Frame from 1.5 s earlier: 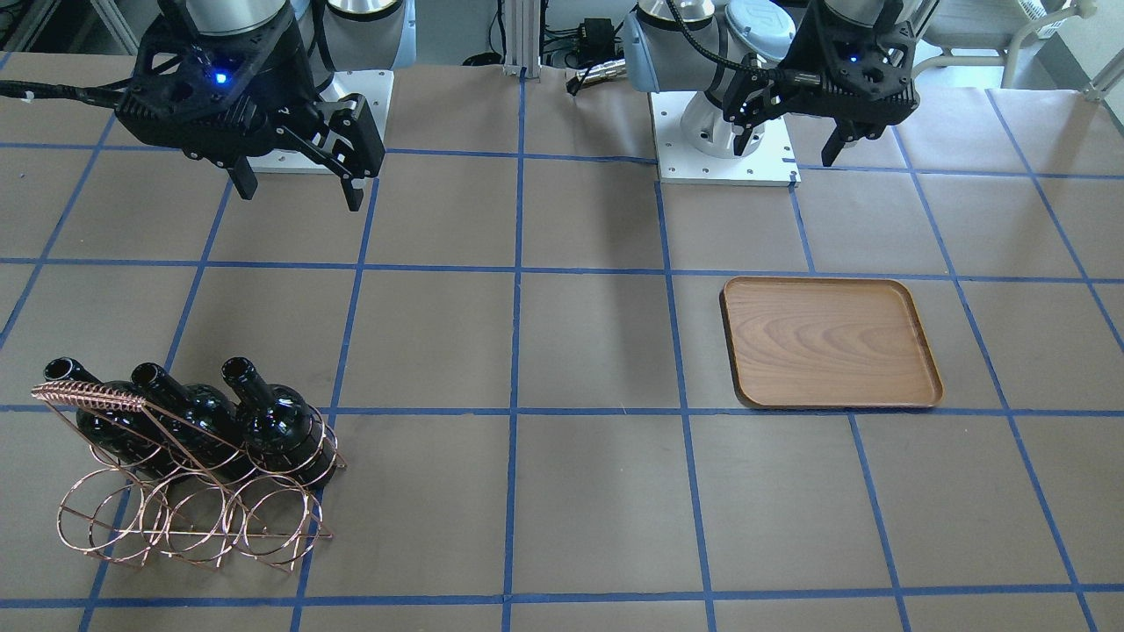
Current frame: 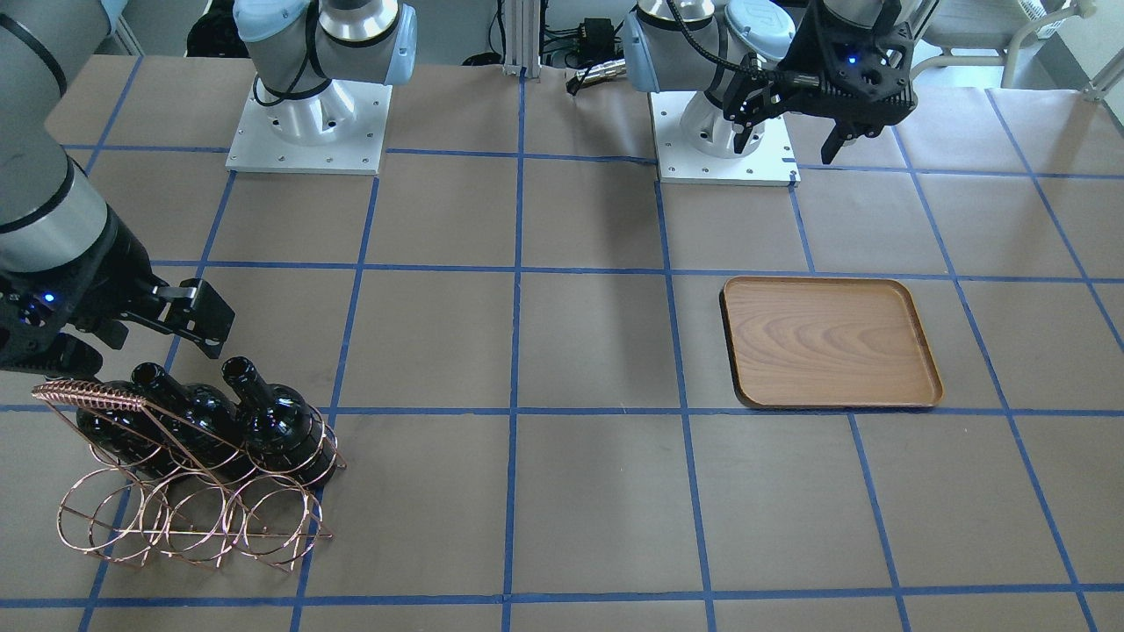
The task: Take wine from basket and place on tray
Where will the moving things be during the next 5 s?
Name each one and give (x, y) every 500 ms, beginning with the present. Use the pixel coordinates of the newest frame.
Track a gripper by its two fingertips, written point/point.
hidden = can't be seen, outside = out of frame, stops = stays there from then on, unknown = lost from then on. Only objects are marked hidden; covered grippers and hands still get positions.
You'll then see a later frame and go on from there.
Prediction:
dark wine bottle: (205, 425) (205, 425) (205, 425) (195, 421) (185, 378) (195, 277) (324, 252) (420, 270) (511, 294) (602, 318) (634, 330)
robot's left gripper: (820, 160)/(739, 151) (824, 160)/(744, 152) (827, 160)/(746, 152) (827, 160)/(746, 152) (828, 161)/(747, 153) (828, 161)/(747, 153) (833, 163)/(752, 155) (871, 169)/(789, 163) (923, 176)/(844, 174) stops
robot's right gripper: (216, 340)/(127, 330) (209, 361)/(128, 354) (190, 375)/(148, 372) (166, 381)/(135, 378) (121, 324)/(85, 319) (159, 203)/(123, 198) (301, 180)/(271, 174) (450, 207)/(422, 199) (558, 236)/(532, 228) (626, 262)/(602, 252) (663, 271)/(638, 260)

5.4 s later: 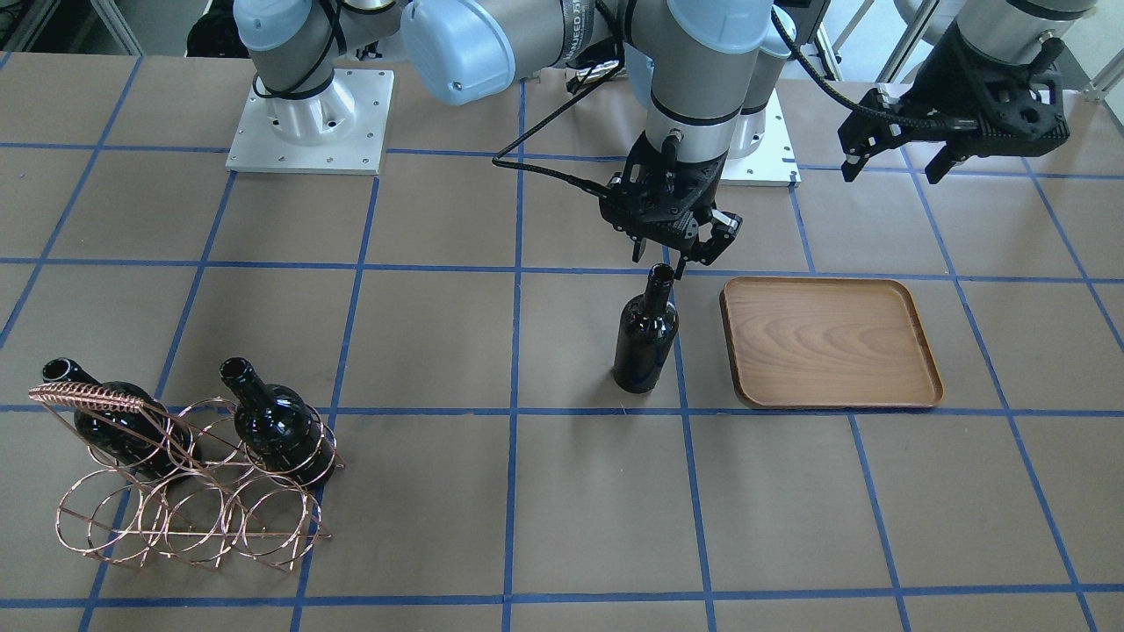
robot's left gripper: (925, 179)/(848, 177) (924, 179)/(846, 178) (910, 188)/(832, 185) (822, 195)/(741, 188) (746, 223)/(665, 210) (713, 266)/(637, 252) (697, 293)/(630, 280) (691, 303)/(632, 292) (687, 312)/(633, 301) (685, 307)/(634, 297) (678, 308)/(640, 300)
robot's right gripper: (671, 272)/(636, 256) (652, 266)/(580, 234) (527, 232)/(444, 208) (364, 179)/(270, 171) (319, 169)/(221, 167) (318, 169)/(218, 168) stops

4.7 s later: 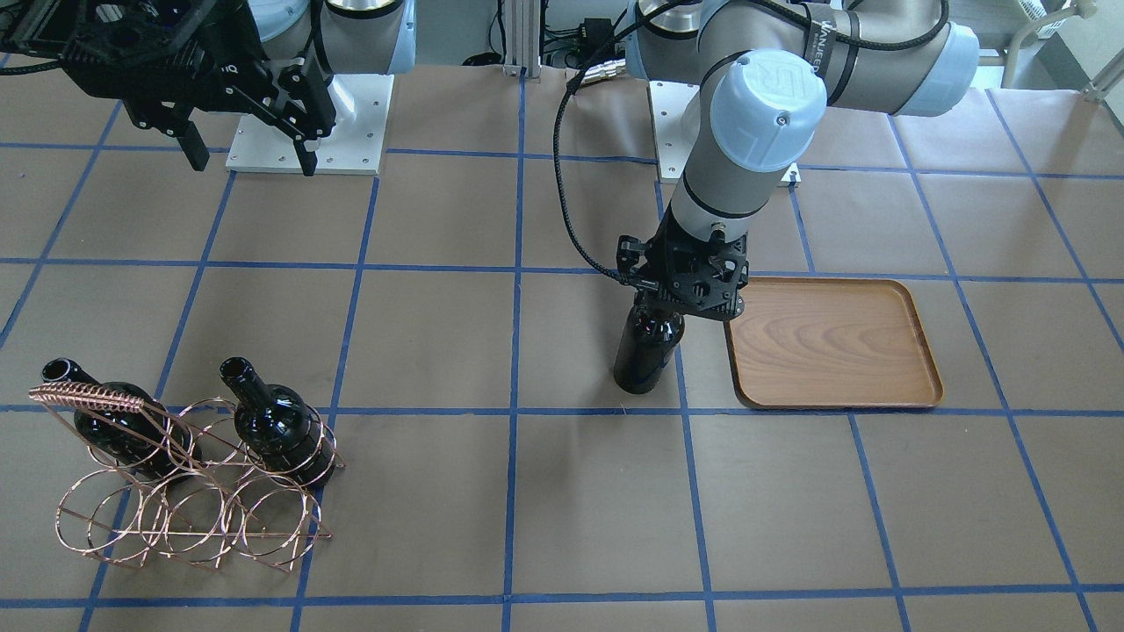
dark wine bottle: (648, 337) (651, 335) (657, 332) (756, 320) (839, 310) (872, 304) stops
robot's left gripper: (684, 308)/(635, 298) (671, 308)/(645, 303) (686, 300)/(660, 295) (787, 284)/(759, 278) (897, 273)/(870, 264) (929, 275)/(904, 267) (921, 274)/(897, 266) (917, 277)/(893, 269) (932, 276)/(883, 260) (954, 229)/(879, 219) (898, 199)/(816, 203)

